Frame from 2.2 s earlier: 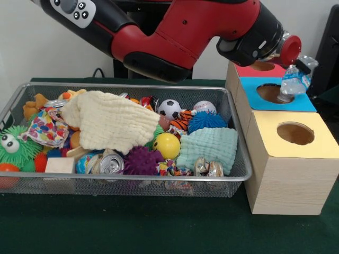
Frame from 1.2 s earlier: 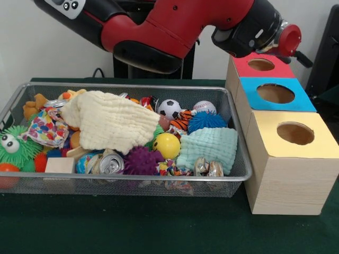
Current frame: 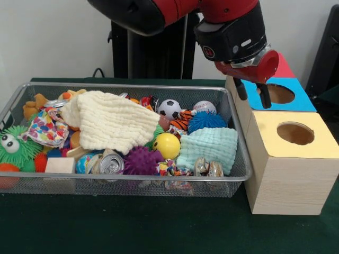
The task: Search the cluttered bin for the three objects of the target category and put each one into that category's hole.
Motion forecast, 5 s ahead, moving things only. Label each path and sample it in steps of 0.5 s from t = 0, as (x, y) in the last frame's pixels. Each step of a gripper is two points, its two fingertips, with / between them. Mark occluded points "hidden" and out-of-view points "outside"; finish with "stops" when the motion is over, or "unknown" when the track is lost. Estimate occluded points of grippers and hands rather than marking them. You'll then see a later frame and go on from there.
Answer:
gripper: (252, 98)/(270, 103) (233, 101)/(251, 108) (200, 109)/(214, 119) (173, 114)/(181, 127) (161, 120)/(165, 135) (170, 128)/(173, 144) (188, 133)/(189, 149) (186, 128)/(187, 143) (195, 128)/(195, 143) (219, 146)/(218, 160) (225, 151)/(225, 152)

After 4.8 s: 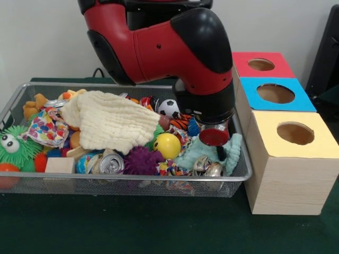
mint green cloth: (211, 154) (210, 153) (202, 140) (174, 104) (153, 97) (147, 101) (156, 113) (194, 140) (218, 141) (227, 141) (217, 141)
gripper: (226, 146)/(225, 158) (220, 151)/(220, 151) (207, 133)/(207, 133) (172, 85)/(172, 85) (148, 80)/(148, 80) (141, 83)/(141, 83) (154, 98)/(154, 98) (204, 134)/(204, 134) (240, 131)/(240, 131) (244, 129)/(244, 129) (234, 131)/(234, 131)

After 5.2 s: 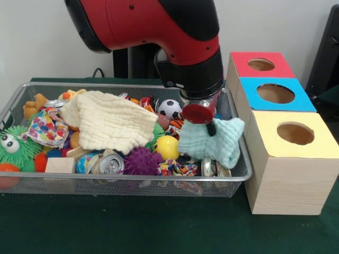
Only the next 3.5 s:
mint green cloth: (211, 140) (190, 138) stops
gripper: (217, 132)/(217, 132) (183, 126)/(182, 128) (184, 120)/(181, 135) (172, 85)/(168, 101) (143, 68)/(137, 85) (103, 92)/(94, 108) (88, 108)/(79, 123) (91, 112)/(83, 127)

